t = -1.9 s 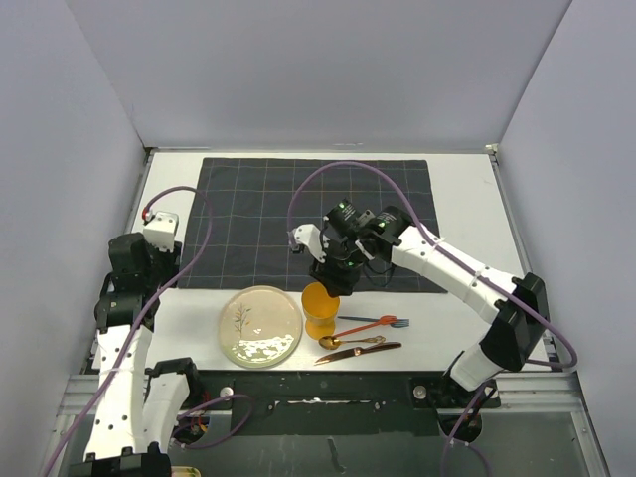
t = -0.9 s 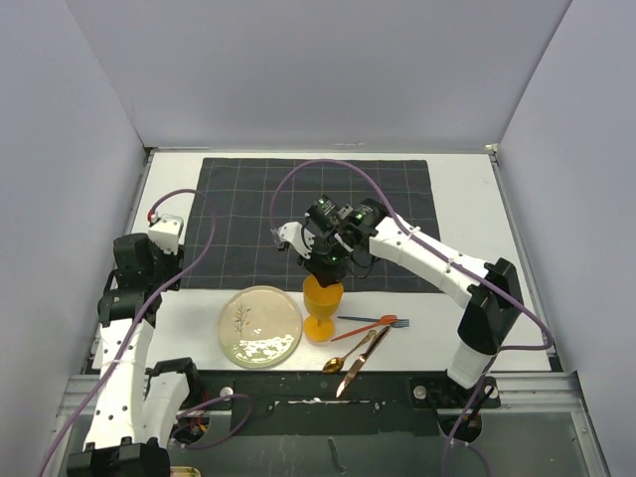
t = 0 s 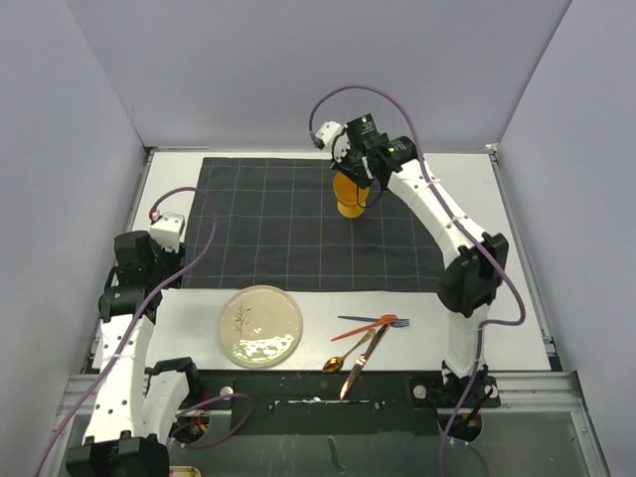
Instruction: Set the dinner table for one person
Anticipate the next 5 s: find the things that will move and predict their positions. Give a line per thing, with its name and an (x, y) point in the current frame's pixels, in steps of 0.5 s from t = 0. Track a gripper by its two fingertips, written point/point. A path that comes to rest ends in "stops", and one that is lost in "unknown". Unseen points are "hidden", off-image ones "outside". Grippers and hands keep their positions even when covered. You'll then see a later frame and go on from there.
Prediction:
orange goblet: (351, 194) (369, 175) (378, 177) (377, 186) (374, 183) (373, 172) (371, 177) (371, 176) stops
robot's left gripper: (162, 266)/(178, 269) (170, 241)/(184, 245) (178, 241)/(192, 244) (180, 238)/(194, 242) (181, 238)/(195, 242) (182, 239)/(196, 242) (183, 240)/(197, 244) (185, 241)/(199, 245) stops
robot's right gripper: (358, 178)/(360, 176) (375, 161)/(377, 159) (389, 164)/(391, 163) (386, 175)/(388, 174) (384, 172)/(386, 171) (384, 161)/(386, 160) (382, 167)/(384, 165) (380, 167)/(385, 164) (379, 165)/(386, 161) (377, 162)/(385, 157) (372, 160)/(381, 154)

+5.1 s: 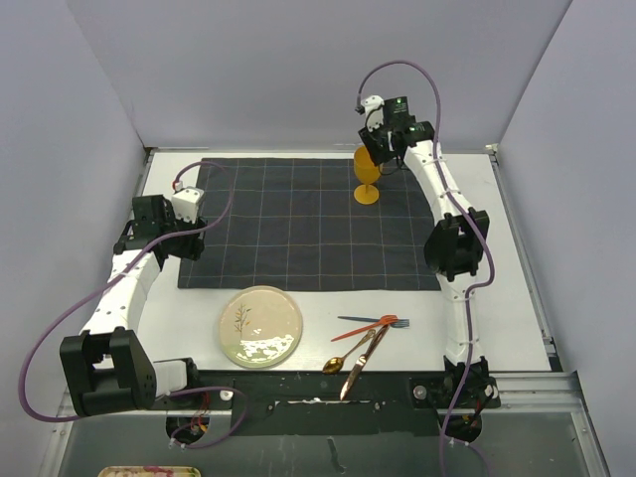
robot's left gripper: (185, 241)/(202, 247) (185, 241)/(202, 247) (192, 247)/(209, 254) (201, 270)/(215, 279) (208, 281)/(220, 292) (190, 291)/(205, 303) (160, 291)/(180, 300) (168, 299)/(187, 312) (177, 308)/(192, 325) (178, 308)/(192, 326) (181, 303)/(194, 322)
robot's right gripper: (372, 159)/(382, 153) (375, 149)/(385, 143) (373, 167)/(382, 161) (343, 220)/(348, 211) (316, 271)/(319, 261) (303, 285)/(306, 276) (293, 293)/(296, 283) (287, 297)/(290, 288) (281, 294)/(284, 286) (281, 297)/(284, 290) (280, 300)/(283, 294)

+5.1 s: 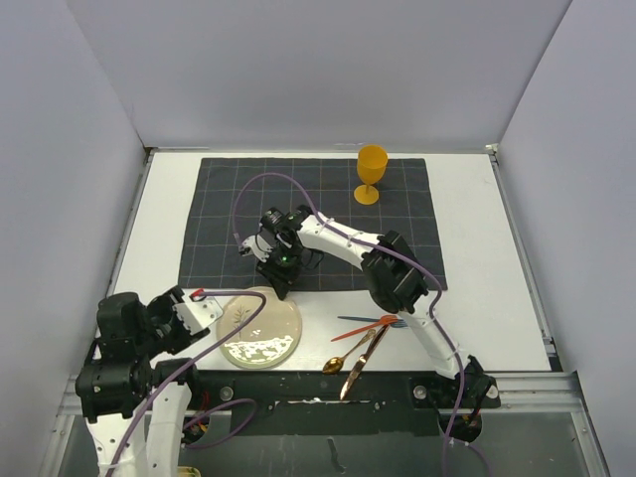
cream and green plate: (259, 327) (259, 330) (259, 328) (263, 322) (272, 312) (274, 309) (278, 300) (281, 292) stops
robot's left gripper: (182, 301)/(195, 320) (184, 302)/(197, 320) (185, 299)/(197, 317) (186, 295)/(198, 312) (197, 286)/(210, 303) (205, 284)/(219, 298) (219, 288)/(231, 299) (226, 279)/(237, 289) (232, 275)/(241, 284) (240, 271)/(245, 278) (244, 274)/(248, 280)
robot's right gripper: (280, 299)/(282, 295) (280, 299)/(282, 297) (276, 293)/(277, 291) (278, 287)/(279, 285) (286, 275)/(287, 273) (288, 273)/(290, 271) (292, 256)/(294, 254) (294, 255)/(295, 253) (294, 255)/(295, 252) (296, 254)/(298, 251) (298, 252)/(300, 250)

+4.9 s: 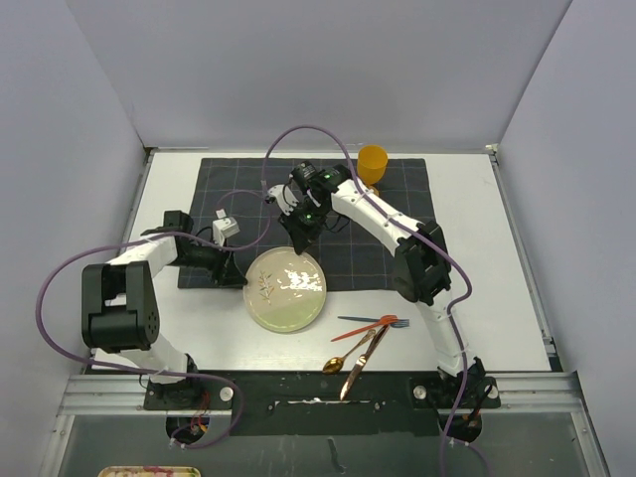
cream and green plate: (285, 289) (286, 289) (286, 288) (286, 288) (286, 287) (284, 285) (285, 280) (286, 276) stops
robot's left gripper: (243, 275)/(248, 281) (247, 276)/(251, 281) (251, 275)/(252, 277) (252, 275)/(253, 276) (251, 269)/(252, 270) (251, 267)/(251, 268) (251, 262)/(251, 263) (254, 258)/(254, 259) stops
robot's right gripper: (298, 252)/(300, 250) (299, 252)/(301, 250) (300, 252)/(301, 250) (301, 252)/(302, 250) (302, 252)/(303, 250) (302, 252)/(304, 250) (303, 248)/(304, 246) (306, 245)/(308, 244) stops

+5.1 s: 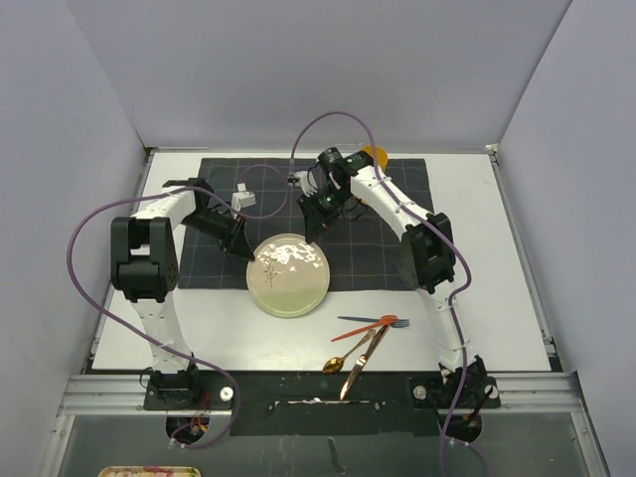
cream and green plate: (288, 275) (288, 280) (288, 281) (282, 293) (277, 304) (276, 302) stops
robot's right gripper: (307, 242)/(308, 241) (306, 245)/(308, 244) (306, 246)/(308, 244) (304, 250)/(307, 248) (304, 250)/(307, 248) (305, 253)/(308, 250) (308, 268)/(311, 266) (306, 273)/(310, 271) (301, 280)/(304, 278) stops

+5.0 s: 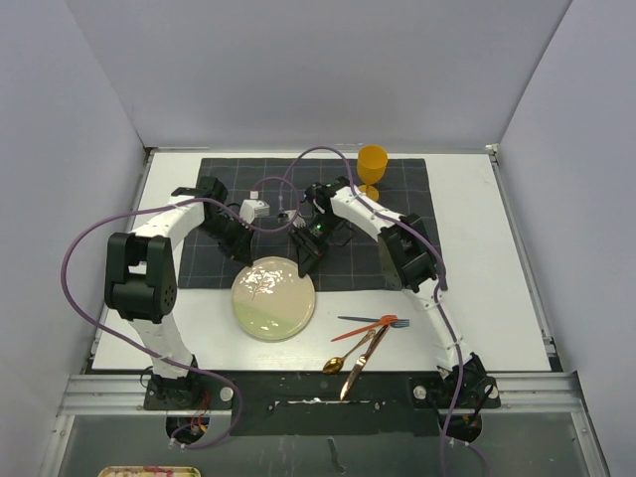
cream and green plate: (273, 298) (275, 295) (278, 288) (281, 287) (283, 285) (286, 283) stops
robot's left gripper: (252, 264)/(253, 264) (252, 260)/(255, 263) (251, 270)/(253, 273) (242, 269)/(246, 273) (234, 279)/(239, 283) (233, 268)/(238, 272) (237, 265)/(242, 266) (243, 260)/(247, 261) (252, 262)/(255, 263) (258, 262)/(260, 263) (259, 268)/(261, 269)
robot's right gripper: (301, 276)/(302, 275) (301, 272)/(303, 271) (304, 262)/(305, 260) (306, 259)/(308, 258) (308, 259)/(309, 257) (310, 258)/(312, 256) stops

